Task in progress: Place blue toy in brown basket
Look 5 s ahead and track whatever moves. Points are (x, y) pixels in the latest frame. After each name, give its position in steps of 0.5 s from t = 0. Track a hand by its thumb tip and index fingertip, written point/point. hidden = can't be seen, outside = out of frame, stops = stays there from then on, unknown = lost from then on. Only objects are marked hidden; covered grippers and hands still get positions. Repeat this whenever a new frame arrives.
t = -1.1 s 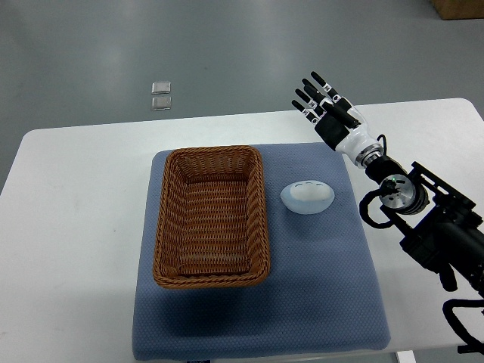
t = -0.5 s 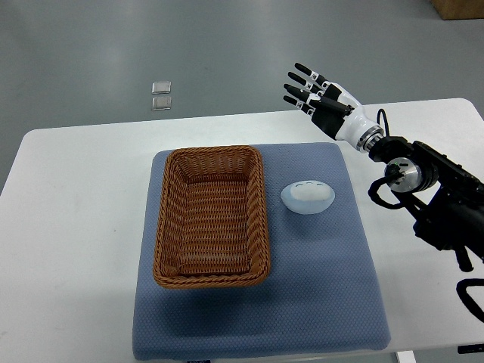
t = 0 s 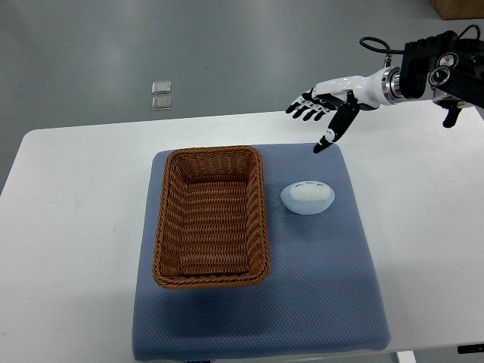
light blue plush toy: (307, 197) (307, 197) (307, 199) (307, 200) (293, 188) (260, 157) (202, 187) (187, 208) (191, 218) (199, 235) (208, 255)
black and white five-fingered robot hand: (316, 151)/(287, 111) (321, 181)/(284, 144) (320, 195)/(289, 160) (319, 209)/(293, 176) (304, 203)/(284, 171) (267, 167)/(254, 134) (209, 196)/(197, 166) (195, 217)/(177, 182) (202, 226)/(173, 184) (220, 184)/(195, 135) (258, 95)/(255, 45)

